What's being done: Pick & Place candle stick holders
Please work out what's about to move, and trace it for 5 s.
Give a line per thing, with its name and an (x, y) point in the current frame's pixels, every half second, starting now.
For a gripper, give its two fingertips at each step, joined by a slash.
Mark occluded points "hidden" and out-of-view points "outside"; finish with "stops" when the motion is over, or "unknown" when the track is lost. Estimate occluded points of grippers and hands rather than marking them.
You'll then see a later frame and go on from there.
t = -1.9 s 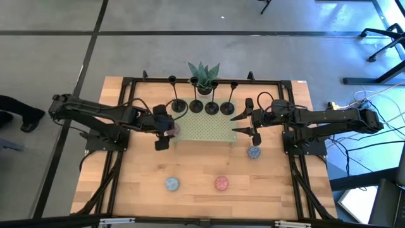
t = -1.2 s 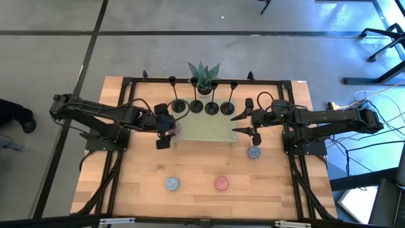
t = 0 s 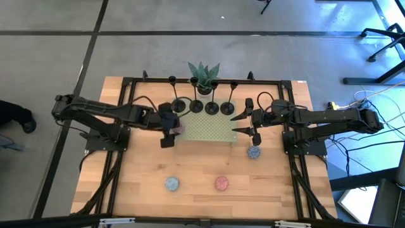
robot's left gripper: (178, 120)/(179, 133) (177, 120)/(178, 133) (177, 120)/(177, 134) (177, 122)/(178, 135) (177, 121)/(178, 135) (177, 118)/(178, 133) (176, 117)/(177, 132) (176, 141)/(174, 157) (177, 168)/(174, 184) (173, 175)/(171, 190) (174, 174)/(171, 189)

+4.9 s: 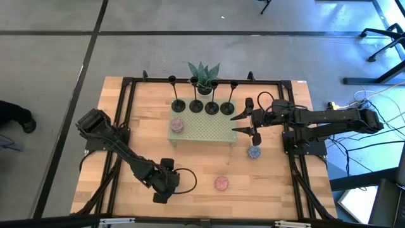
robot's left gripper: (174, 175)/(171, 190) (177, 174)/(174, 186) (195, 154)/(190, 167) (196, 126)/(193, 139) (194, 119)/(191, 132) stops

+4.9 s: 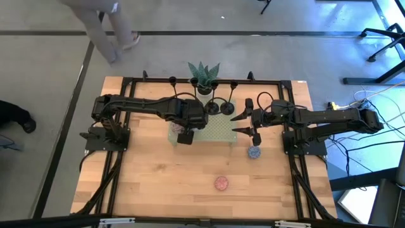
robot's left gripper: (194, 118)/(192, 131) (194, 120)/(192, 133) (191, 120)/(188, 134) (193, 118)/(189, 132) (200, 123)/(194, 136) (180, 128)/(182, 146) (155, 122)/(160, 139) (160, 143)/(161, 161) (166, 158)/(162, 176) (167, 153)/(164, 171) (167, 153)/(164, 171)
robot's right gripper: (232, 129)/(230, 121) (232, 129)/(230, 121) (232, 129)/(230, 121) (232, 129)/(230, 121) (232, 129)/(230, 121) (232, 137)/(230, 128) (233, 155)/(227, 140) (225, 171)/(219, 158) (221, 184)/(217, 172) (224, 191)/(219, 179) (222, 190)/(217, 178)

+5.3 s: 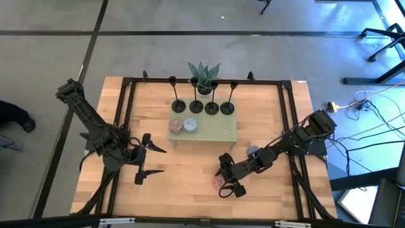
pink candle tin: (220, 182) (219, 182) (219, 181) (219, 181) (219, 180) (220, 180) (220, 180) (216, 179) (210, 153) (207, 131) (206, 127)
robot's right gripper: (221, 188)/(216, 176) (221, 189)/(216, 177) (219, 187)/(214, 175) (219, 187)/(215, 174) (220, 188)/(216, 174) (220, 187)/(216, 173) (220, 186)/(216, 174) (217, 188)/(213, 176) (209, 161)/(208, 148) (204, 131)/(207, 119) (205, 134)/(207, 121)

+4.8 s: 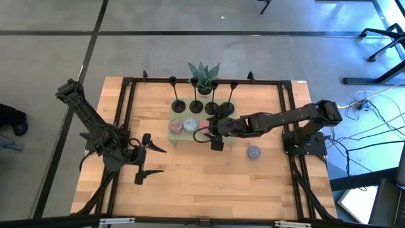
dark blue candle tin: (254, 152) (254, 152) (254, 152) hidden hidden hidden hidden hidden hidden hidden (234, 174)
robot's right gripper: (205, 133)/(207, 121) (205, 134)/(208, 120) (211, 141)/(211, 126) (255, 155)/(255, 139) (266, 166)/(267, 153) (255, 163)/(257, 149) (257, 160)/(259, 147) (255, 162)/(257, 149) (246, 162)/(247, 149) (246, 166)/(247, 154) (242, 174)/(243, 164)

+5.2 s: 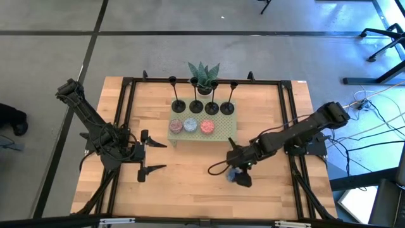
dark blue candle tin: (234, 174) (226, 146) (225, 130) (226, 128) (227, 127) (227, 128) (227, 130) (228, 130) (227, 129) stops
robot's right gripper: (233, 180)/(233, 169) (225, 157)/(225, 144) (223, 133)/(227, 121) (224, 134)/(228, 122) (224, 131)/(228, 119) (223, 134)/(227, 123) (225, 135)/(229, 123) (226, 136)/(229, 124) (226, 135)/(228, 123) (223, 135)/(226, 123) (226, 129)/(229, 116)

